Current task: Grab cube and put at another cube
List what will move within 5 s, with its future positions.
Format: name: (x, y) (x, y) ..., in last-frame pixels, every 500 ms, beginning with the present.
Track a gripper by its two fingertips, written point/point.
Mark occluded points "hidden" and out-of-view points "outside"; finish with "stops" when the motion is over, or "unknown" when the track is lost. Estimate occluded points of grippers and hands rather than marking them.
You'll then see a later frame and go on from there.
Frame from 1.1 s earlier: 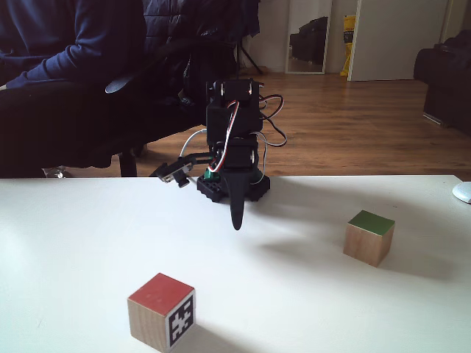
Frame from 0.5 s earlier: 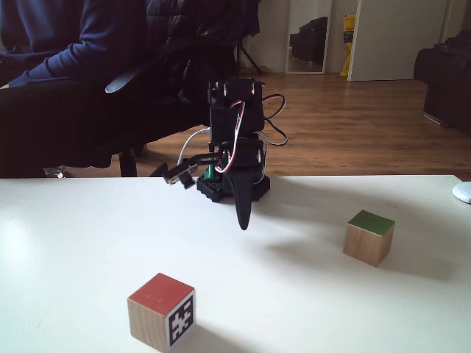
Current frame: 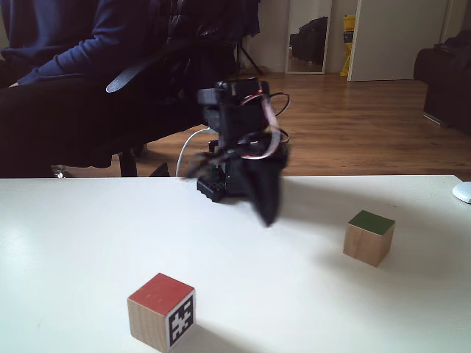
green-topped wooden cube: (369, 238) (369, 238) (369, 238) (369, 238) (369, 238) (375, 240) (322, 213) (221, 181) (161, 196) (156, 235) (165, 250)
gripper: (285, 219)/(286, 219) (316, 185)/(332, 181) (338, 212)/(377, 216) (351, 207)/(395, 214) (359, 221)/(405, 233) (363, 242)/(398, 255) (341, 218)/(369, 226) (202, 189)/(206, 192) (174, 209)/(169, 217) (171, 245)/(164, 261) (184, 259)/(179, 279)

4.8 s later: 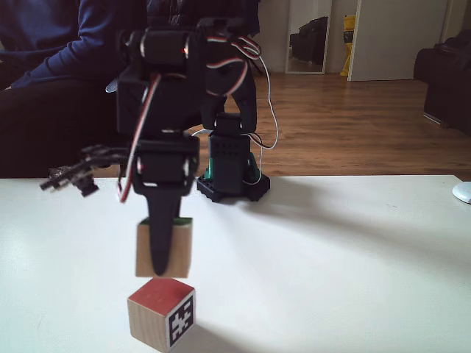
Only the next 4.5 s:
green-topped wooden cube: (164, 247) (166, 255) (164, 261) (158, 264) (157, 264) (157, 270) (163, 268) stops
gripper: (184, 253)/(178, 271) (185, 263)/(179, 284) (186, 261)/(181, 283) (174, 262)/(167, 284) (175, 264)/(169, 287) (178, 252)/(171, 282) (252, 152)/(267, 145) (241, 180)/(241, 180) (238, 229)/(238, 229) (236, 225)/(236, 225)

